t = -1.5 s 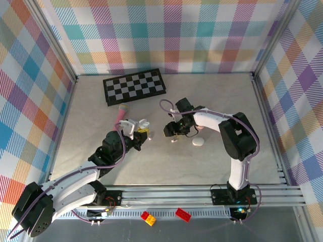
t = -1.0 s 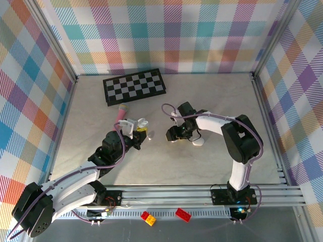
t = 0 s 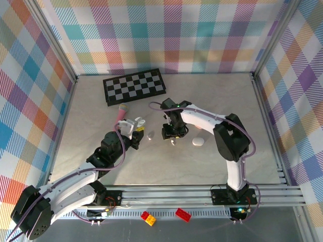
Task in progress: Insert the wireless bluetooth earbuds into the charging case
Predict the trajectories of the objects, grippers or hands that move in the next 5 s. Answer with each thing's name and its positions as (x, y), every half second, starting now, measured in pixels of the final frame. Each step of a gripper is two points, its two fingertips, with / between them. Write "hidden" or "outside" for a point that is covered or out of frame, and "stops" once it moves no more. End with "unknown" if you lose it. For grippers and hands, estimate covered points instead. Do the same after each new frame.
round white charging case: (140, 124) (141, 124) (142, 125) (143, 126) (151, 125) (159, 121) (162, 117) (163, 117) (161, 114) (151, 107) (142, 100)
white earbud: (173, 142) (172, 142) (172, 142) (171, 142) (171, 131) hidden hidden hidden hidden hidden hidden
robot's left gripper: (140, 126)/(142, 127) (141, 128)/(143, 129) (142, 128)/(144, 129) (143, 128)/(145, 130) (151, 128)/(153, 130) (160, 124)/(162, 126) (164, 120)/(166, 122) (164, 119)/(166, 122) (165, 118)/(166, 120) (165, 116)/(166, 118) (143, 104)/(146, 105)
robot's right gripper: (167, 138)/(175, 137) (168, 141)/(174, 140) (170, 142)/(173, 141) (170, 140)/(172, 140) (173, 119)/(175, 119) (168, 111)/(169, 111) (166, 112)/(168, 111) (166, 112)/(167, 111) (166, 113)/(168, 112) (165, 113)/(171, 111) (160, 122)/(168, 119)

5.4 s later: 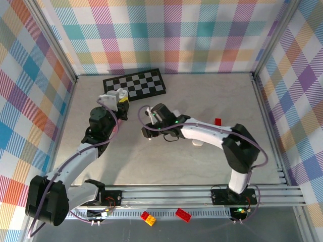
round white charging case: (122, 94) (120, 93) (124, 94) (127, 95) (131, 96) (132, 97) (133, 98) (132, 97) (130, 97) (127, 98) (124, 100)
white earbud: (149, 138) hidden hidden hidden hidden hidden hidden (167, 153) stops
robot's left gripper: (123, 98)/(126, 98) (121, 96)/(124, 97) (125, 97)/(127, 98) (131, 99)/(133, 100) (134, 100)/(136, 101) (134, 101)/(136, 102) (134, 101)/(136, 102) (134, 101)/(136, 102) (132, 101)/(134, 102) (128, 101)/(130, 102) (125, 104)/(127, 105)
robot's right gripper: (145, 131)/(151, 128) (146, 136)/(150, 133) (147, 137)/(150, 135) (158, 138)/(160, 137) (176, 146)/(177, 145) (172, 149)/(180, 148) (160, 152)/(169, 151) (156, 147)/(165, 144) (159, 152)/(168, 149) (160, 151)/(169, 148) (163, 152)/(169, 150)

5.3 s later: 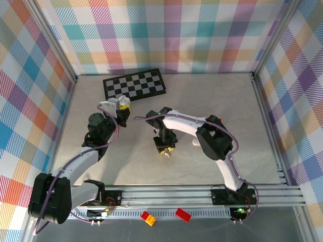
round white charging case: (124, 101) (125, 102) (128, 102) (137, 107) (150, 112) (161, 117) (166, 119) stops
robot's left gripper: (125, 104)/(127, 105) (126, 105)/(128, 106) (129, 106)/(131, 107) (137, 109)/(139, 110) (153, 117)/(155, 118) (166, 122)/(167, 124) (168, 123)/(169, 126) (168, 124)/(169, 126) (168, 124)/(168, 127) (167, 121)/(168, 124) (168, 120)/(169, 122)
robot's right gripper: (163, 153)/(168, 151) (164, 154)/(168, 153) (166, 154)/(168, 153) (167, 139)/(170, 138) (172, 118)/(174, 117) (167, 115)/(170, 113) (166, 116)/(168, 114) (166, 117)/(168, 115) (166, 118)/(168, 117) (166, 120)/(168, 118) (169, 117)/(176, 112)

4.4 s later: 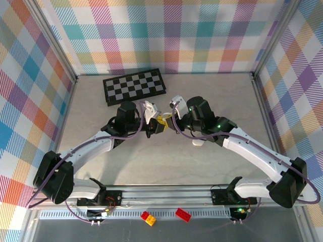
robot's right gripper: (166, 120)/(168, 118) (166, 119)/(172, 114) (172, 115)/(179, 111) (169, 118)/(176, 114) (168, 118)/(178, 113) (169, 118)/(179, 113) (167, 120)/(176, 115) (172, 114)/(179, 112) (170, 117)/(173, 117) (172, 116)/(175, 114) (172, 125)/(174, 121)

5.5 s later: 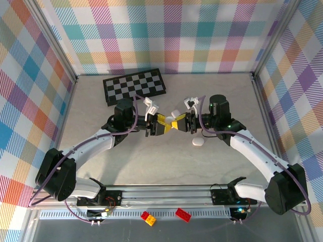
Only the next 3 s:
round white charging case: (170, 122) (176, 122) (179, 131) (181, 134) stops
robot's left gripper: (170, 123)/(171, 127) (164, 121)/(170, 137) (161, 126)/(167, 142) (142, 116)/(155, 128) (102, 121)/(120, 122) (102, 122)/(118, 121) (103, 119)/(120, 118)
robot's right gripper: (172, 123)/(173, 122) (179, 120)/(181, 120) (180, 132)/(181, 133) (182, 123)/(193, 125) (201, 119)/(218, 116) (213, 118)/(229, 117) (213, 117)/(229, 117)

